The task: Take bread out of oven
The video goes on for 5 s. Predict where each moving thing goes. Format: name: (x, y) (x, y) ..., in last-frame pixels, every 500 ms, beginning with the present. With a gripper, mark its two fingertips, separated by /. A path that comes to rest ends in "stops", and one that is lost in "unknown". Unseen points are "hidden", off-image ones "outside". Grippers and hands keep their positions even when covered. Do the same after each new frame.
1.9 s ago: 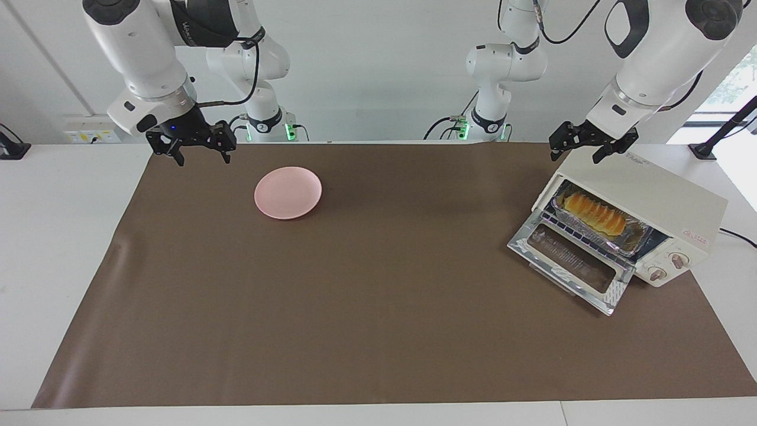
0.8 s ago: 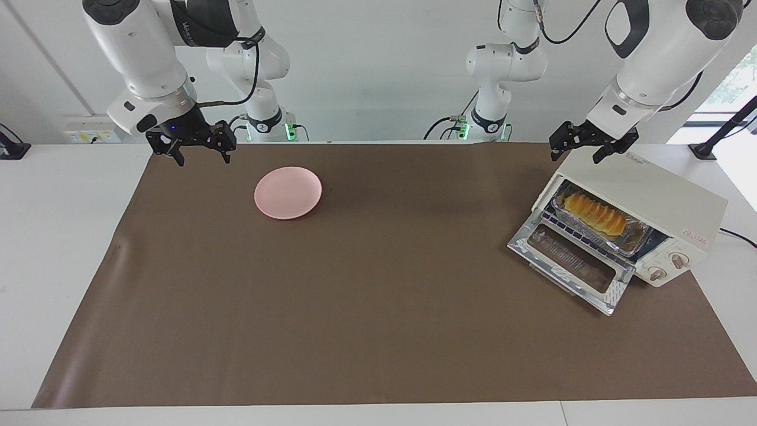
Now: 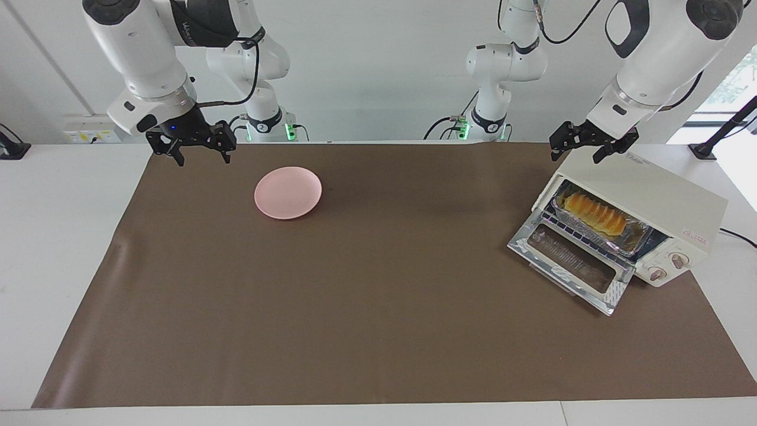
foil tray: (597, 218) (597, 218) (597, 218) (597, 218) (597, 218) (597, 218) (597, 218) (597, 218) (597, 230) (567, 243) (474, 248)
golden ridged bread loaf: (594, 214) (594, 214) (594, 214) (594, 214) (594, 214) (594, 214) (594, 214) (594, 214) (593, 226) (562, 240) (472, 245)
robot's left gripper: (557, 158)/(596, 160) (566, 163)/(604, 161) (568, 219)/(605, 207) (570, 245)/(600, 224) (575, 244)/(601, 223) (569, 246)/(593, 224) (566, 245)/(589, 224) (571, 237)/(580, 229) (582, 238)/(583, 238) (533, 255)/(534, 255) (437, 256)/(438, 256)

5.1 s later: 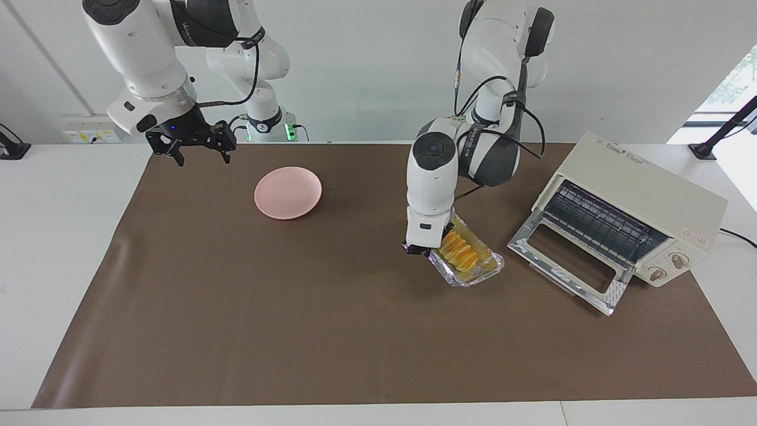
foil tray: (457, 248) (428, 234) (391, 224) (376, 221) stops
golden ridged bread loaf: (454, 246) (425, 236) (391, 225) (380, 222) stops
robot's left gripper: (426, 254)/(427, 254) (397, 241)/(397, 241) (363, 225)/(364, 225) (354, 221)/(355, 221) (354, 223)/(355, 223) (353, 224)/(357, 224) (348, 233)/(379, 227) (432, 221)/(471, 217) (545, 192)/(587, 193) (575, 170)/(615, 170) (566, 155)/(605, 156)
robot's right gripper: (184, 162)/(226, 160) (184, 162)/(226, 160) (184, 162)/(226, 160) (184, 162)/(226, 160) (184, 162)/(226, 160) (184, 162)/(226, 160) (184, 162)/(226, 160) (184, 162)/(226, 160) (189, 162)/(232, 159) (257, 176)/(297, 171) (303, 210)/(339, 205)

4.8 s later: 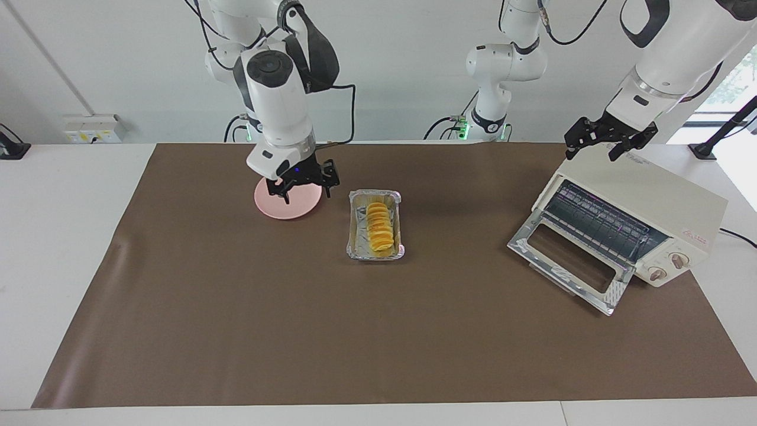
foil tray: (375, 225) (375, 225) (375, 225) (375, 225) (375, 225) (353, 237) (299, 260) (279, 267) stops
golden ridged bread loaf: (380, 226) (380, 226) (380, 226) (380, 226) (379, 227) (358, 240) (306, 264) (287, 269) stops
robot's right gripper: (290, 202)/(327, 196) (325, 210)/(359, 207) (325, 215)/(357, 213) (331, 222)/(361, 223) (340, 223)/(361, 224) (341, 231)/(342, 231) (273, 256)/(274, 256) (257, 263)/(258, 263) (245, 263)/(267, 260) (256, 261)/(290, 256) (267, 258)/(298, 253)

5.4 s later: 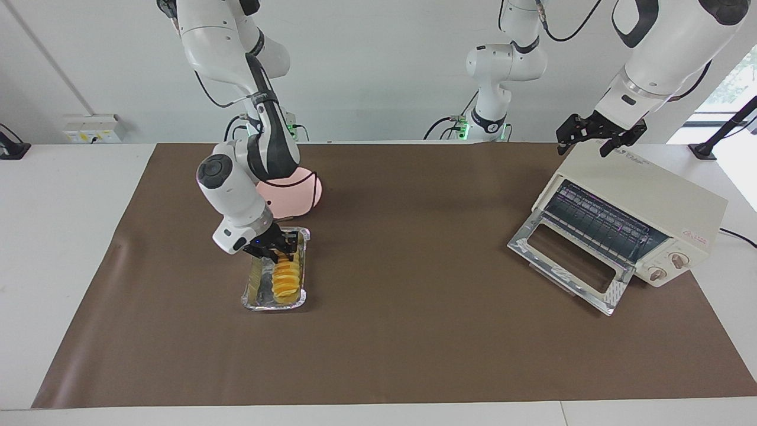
golden ridged bread loaf: (286, 271) (286, 271) (285, 270) (278, 236) (279, 193) (284, 179) (287, 186) stops
robot's right gripper: (277, 261)/(291, 258) (283, 260)/(285, 260) (281, 259)/(283, 259) (273, 227)/(275, 227) (273, 178)/(275, 177) (280, 165)/(282, 165) (284, 176)/(285, 176) (289, 178)/(291, 177) (279, 176)/(302, 173) (246, 162)/(282, 159) (201, 164)/(243, 161)

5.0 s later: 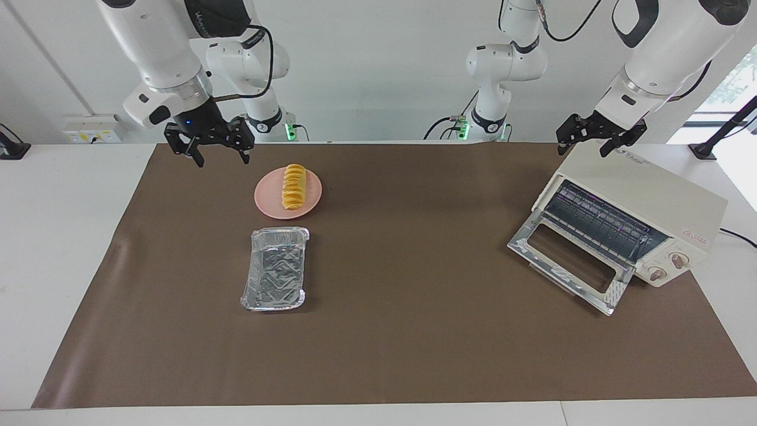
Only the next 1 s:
robot's right gripper: (204, 163)/(246, 161) (185, 160)/(227, 160) (184, 161)/(226, 160)

